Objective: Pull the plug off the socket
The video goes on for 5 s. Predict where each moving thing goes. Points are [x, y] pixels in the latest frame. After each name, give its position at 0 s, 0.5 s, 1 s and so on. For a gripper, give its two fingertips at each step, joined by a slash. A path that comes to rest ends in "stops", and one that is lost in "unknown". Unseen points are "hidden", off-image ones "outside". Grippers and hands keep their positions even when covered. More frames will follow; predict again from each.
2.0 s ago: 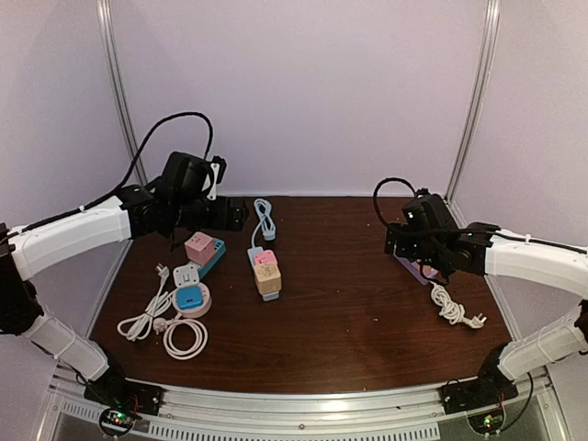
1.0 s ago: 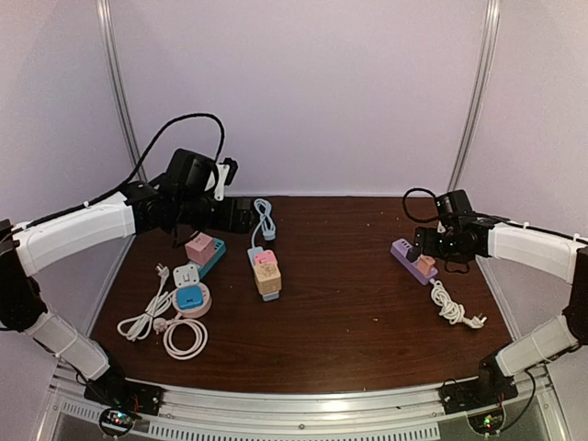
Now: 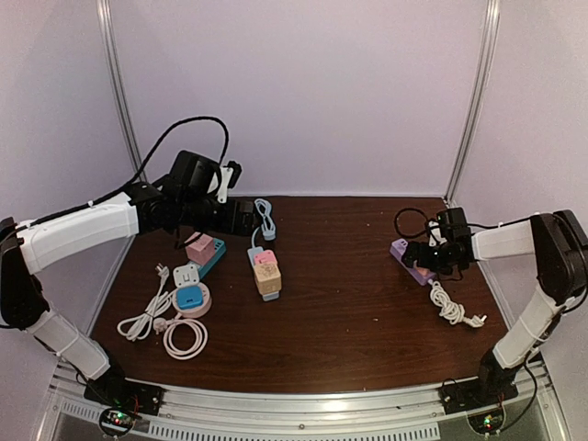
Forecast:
purple power strip: [413, 262] [392, 268] [354, 280] [332, 291] stops
small peach-pink charger plug: [424, 266] [416, 269] hidden [347, 294] [347, 294] [347, 294] [347, 294] [347, 291] [349, 284] [364, 266] [385, 244]
small dark grey charger plug: [412, 255] [389, 262] [351, 275] [329, 286] stops
robot's left gripper: [229, 217]/[261, 221] [232, 222]/[264, 225] [241, 228]/[273, 228] [255, 238]/[284, 235] [272, 249]/[300, 244] [291, 250]/[317, 241] [298, 257]/[322, 245] [301, 268]/[325, 256] [303, 272]/[328, 259] [307, 263]/[331, 251] [301, 249]/[326, 241]
robot's right gripper: [402, 259]/[429, 265] [375, 270]/[403, 272] [332, 289]/[361, 284] [326, 292]/[356, 284] [340, 286]/[357, 277] [345, 288]/[356, 280] [343, 294]/[354, 285] [346, 295]/[353, 289] [346, 289]/[353, 283] [358, 268]/[366, 264] [389, 240]/[397, 241]

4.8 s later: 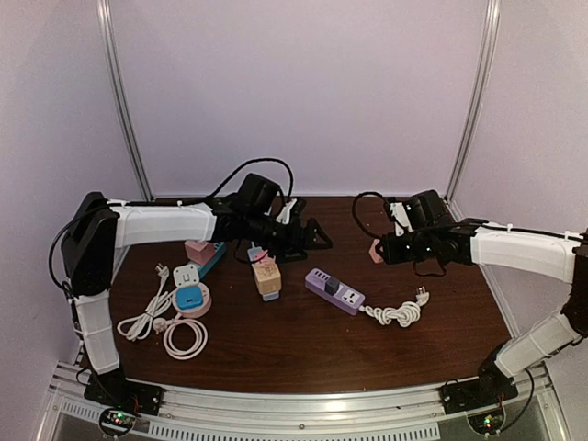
small peach-pink charger plug: [378, 251] [394, 237] [395, 254] [401, 260] [403, 262] [403, 262] hidden [403, 262] stops
robot's left gripper: [307, 257]/[332, 246] [294, 241]/[321, 234] [292, 242]/[319, 236] [292, 242]/[319, 236] [290, 242]/[318, 236] [277, 248]/[307, 241] [267, 245]/[297, 236] [266, 245]/[296, 238] [263, 241]/[293, 235] [260, 243]/[289, 237] [261, 244]/[290, 238]
robot's right gripper: [377, 249]/[385, 248] [395, 233]/[402, 236] [398, 250]/[403, 254] [401, 255]/[413, 264] [401, 247]/[424, 257] [358, 258]/[379, 254] [328, 282]/[342, 272] [325, 286]/[336, 278] [328, 287]/[334, 281] [328, 284]/[335, 278] [329, 281]/[336, 276]

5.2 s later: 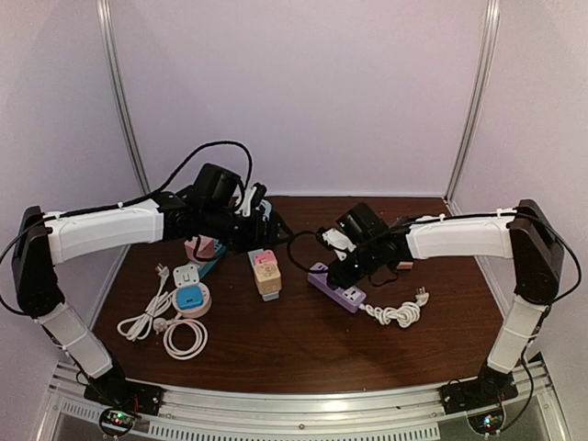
purple power strip: [337, 288] [354, 293] [355, 293] [354, 292] [352, 293] stops
small dark grey charger plug: [334, 280] [352, 287] [353, 286] [352, 286] [349, 285] [347, 277] [379, 240] [389, 233] [394, 240] [399, 241] [403, 242]
robot's left gripper: [266, 245]/[293, 238] [309, 264]/[322, 258] [332, 260]/[336, 258] [342, 276]/[343, 275] [341, 279]/[342, 278] [337, 285]/[338, 285] [335, 256]/[340, 255] [275, 208]/[287, 205] [264, 223]/[278, 221] [265, 224]/[279, 222] [263, 230]/[278, 228]
robot's right gripper: [329, 280]/[336, 276] [347, 286]/[355, 282] [349, 286]/[357, 282] [346, 284]/[355, 280] [343, 283]/[352, 280] [341, 278]/[350, 274] [374, 237]/[382, 237] [389, 228]/[395, 231] [394, 233]/[399, 237] [401, 235]/[405, 240] [409, 233]/[419, 242]

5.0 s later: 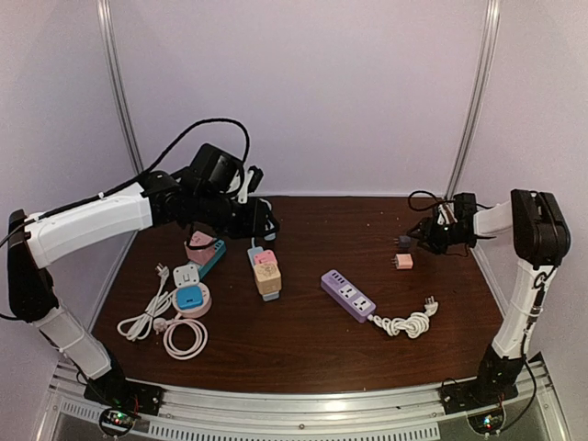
light blue power strip: [264, 274] [264, 274] [264, 274] [264, 274] [264, 274] [265, 275] [287, 286] [287, 290] [287, 294] stops
beige cube adapter: [267, 278] [267, 278] [267, 278] [267, 278] [267, 278] [272, 278] [296, 292] [297, 296] [296, 300] stops
flat bright pink adapter: [265, 260] [265, 260] [265, 260] hidden hidden hidden [288, 273] [288, 276] [288, 280] stops
robot's left gripper: [263, 230]/[278, 228] [253, 247]/[268, 246] [218, 251]/[233, 249] [191, 246]/[207, 242] [186, 243]/[202, 239] [203, 251]/[217, 246] [230, 265]/[237, 260] [262, 277]/[264, 276] [279, 283]/[281, 281] [285, 285]/[286, 284] [284, 286]/[285, 286]
robot's right gripper: [409, 233]/[419, 242] [394, 218]/[415, 227] [321, 235]/[352, 237] [257, 268]/[292, 261] [255, 276]/[284, 268] [262, 277]/[282, 270] [286, 291]/[306, 283] [287, 303]/[306, 293] stops

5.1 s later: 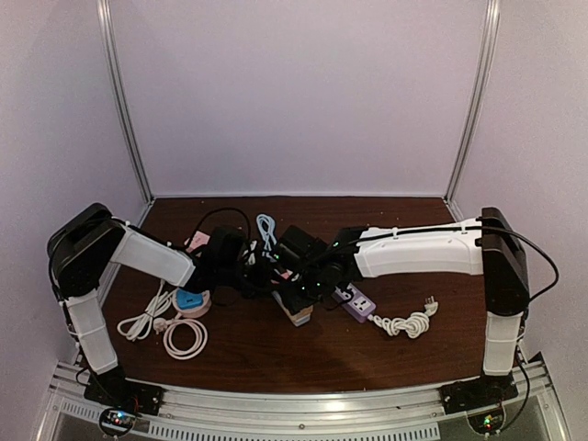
beige cube adapter: [296, 303] [298, 302] [300, 302] [302, 300] [304, 285] [322, 255] [349, 225] [340, 233] [337, 243] [343, 250] [352, 252]
robot's left gripper: [284, 286]/[285, 285] [285, 286]/[286, 286] [285, 288]/[286, 288] [285, 288]/[286, 287] [286, 288]/[286, 288] [288, 285]/[288, 284] [291, 274]/[295, 273] [278, 251]/[283, 250] [267, 261]/[273, 260] [264, 264]/[270, 263] [264, 266]/[271, 265]
robot's right gripper: [285, 303]/[305, 293] [288, 302]/[308, 291] [290, 302]/[309, 291] [294, 298]/[313, 289] [286, 283]/[307, 272] [313, 256]/[334, 249] [343, 217]/[360, 221] [333, 228]/[347, 235] [334, 237]/[347, 245] [337, 243]/[350, 251] [347, 244]/[364, 252]

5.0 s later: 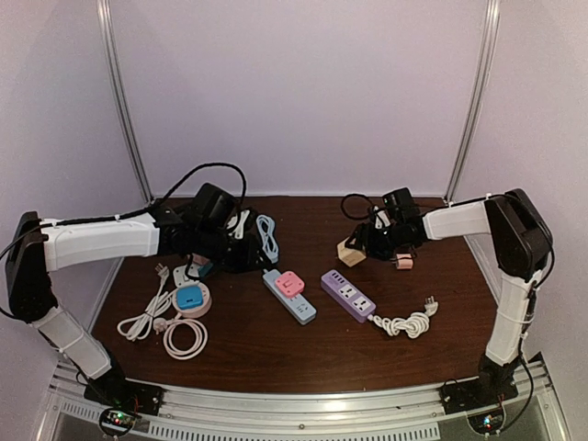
robot's left gripper: [264, 266]/[271, 265] [265, 267]/[271, 266] [261, 275]/[267, 274] [255, 286]/[261, 285] [253, 288]/[259, 287] [253, 287]/[259, 286] [255, 288]/[260, 287] [256, 283]/[260, 282] [271, 280]/[271, 280] [275, 282]/[275, 282] [274, 285]/[274, 285]
robot's right gripper: [347, 244]/[364, 252] [357, 247]/[376, 253] [345, 243]/[366, 246] [293, 268]/[312, 268] [284, 284]/[301, 285] [286, 283]/[297, 284] [285, 280]/[293, 281] [286, 281]/[289, 282] [287, 285]/[291, 286] stops

